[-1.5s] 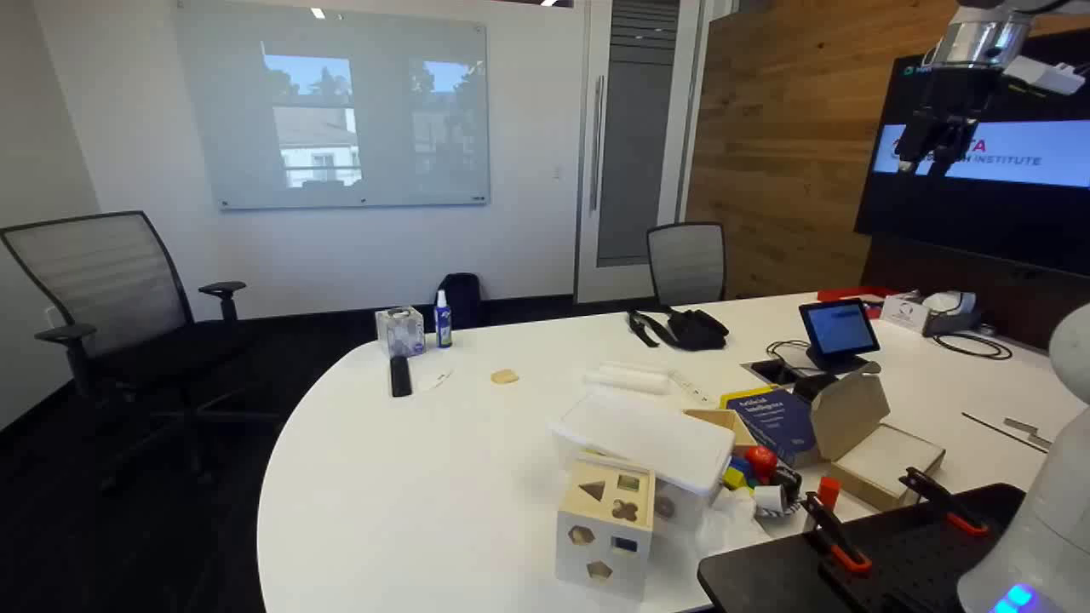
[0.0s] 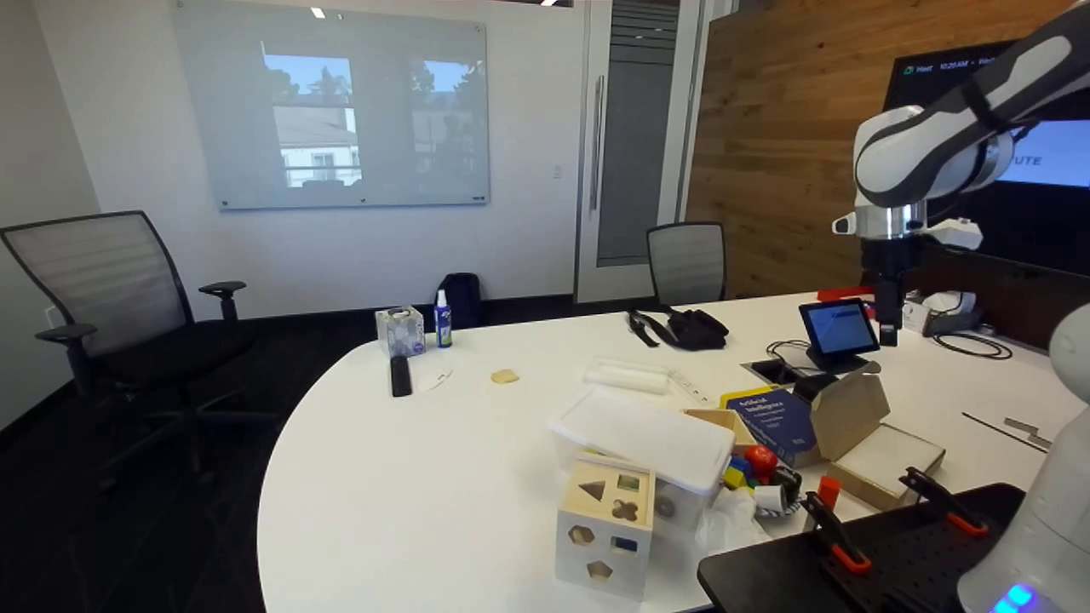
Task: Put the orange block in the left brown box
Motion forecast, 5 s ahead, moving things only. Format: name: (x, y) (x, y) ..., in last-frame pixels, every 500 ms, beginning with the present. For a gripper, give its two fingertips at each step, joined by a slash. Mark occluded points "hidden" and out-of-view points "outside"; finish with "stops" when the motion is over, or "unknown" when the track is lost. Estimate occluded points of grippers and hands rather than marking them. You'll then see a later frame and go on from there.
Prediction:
orange block: (828, 494) (828, 494) (828, 494) (828, 494) (828, 494) (828, 494) (828, 494) (826, 494) (822, 477) (817, 458) (783, 432)
gripper: (890, 329)/(886, 344) (876, 362)/(872, 382) (868, 410)/(869, 434) (868, 443)/(873, 467) (859, 454)/(867, 478) (835, 463)/(844, 486) (834, 474)/(844, 498) (831, 478)/(837, 493) (830, 481)/(834, 491) (821, 456)/(824, 466) (806, 407)/(807, 415)

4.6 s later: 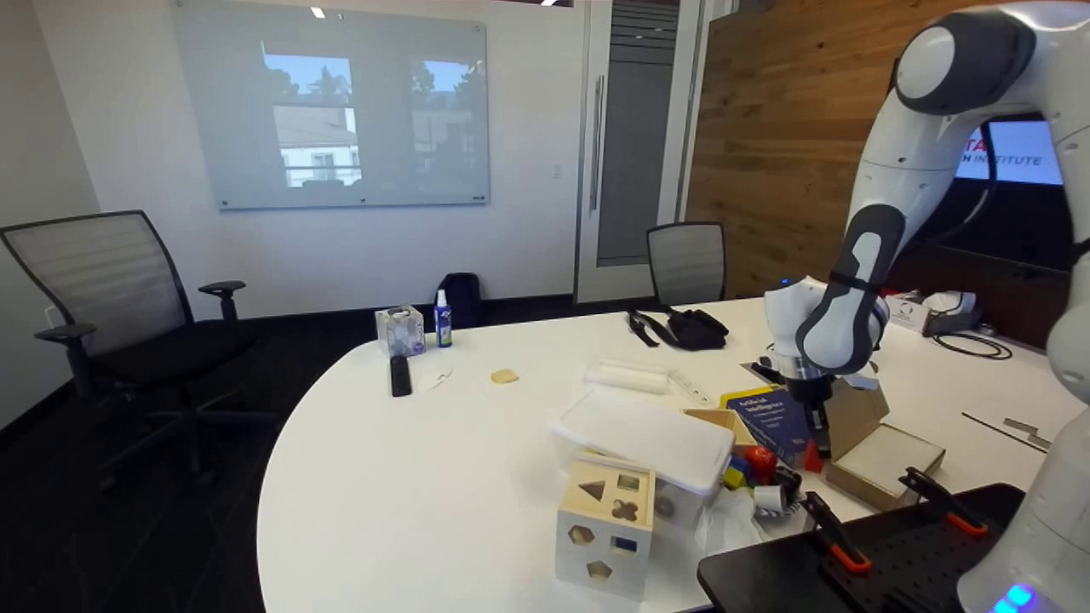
orange block: (816, 455) (775, 426) (734, 398) (695, 373) (669, 398) (645, 426) (635, 448) (637, 462) (639, 471) (635, 475) (629, 484)
gripper: (820, 445)/(823, 455) (797, 401)/(798, 410) (742, 376)/(743, 384) (703, 362)/(703, 371) (676, 387)/(676, 396) (651, 413)/(651, 423) (642, 434)/(642, 445) (644, 448)/(644, 459) (646, 457)/(646, 469) (641, 456)/(640, 468) (639, 462)/(638, 474)

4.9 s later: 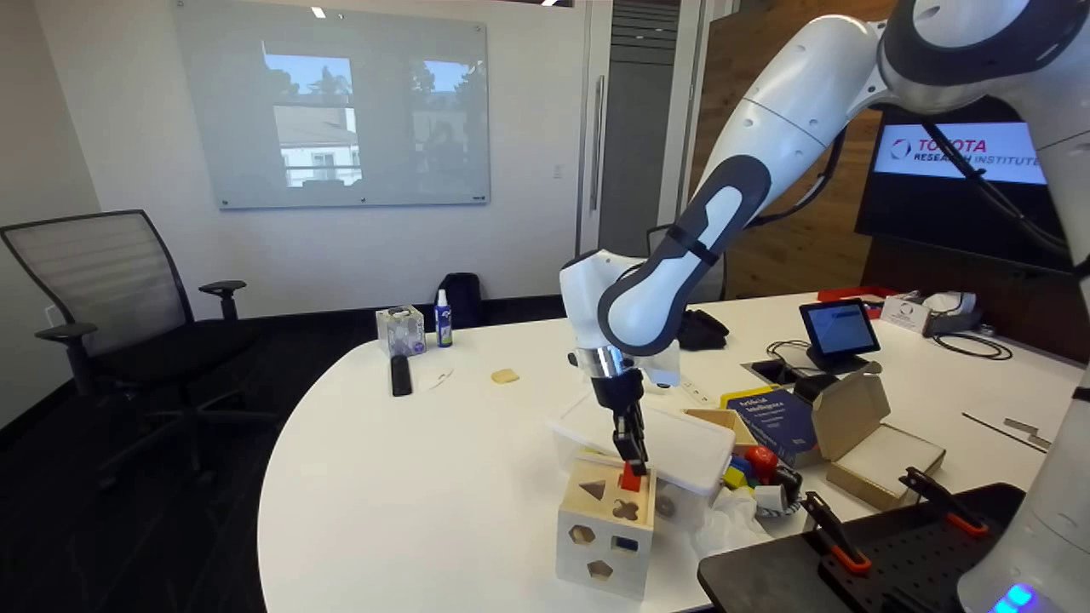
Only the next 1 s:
orange block: (630, 479) (621, 516) (586, 535)
gripper: (639, 461)/(638, 472) (638, 461)/(636, 480) (634, 437)/(630, 468)

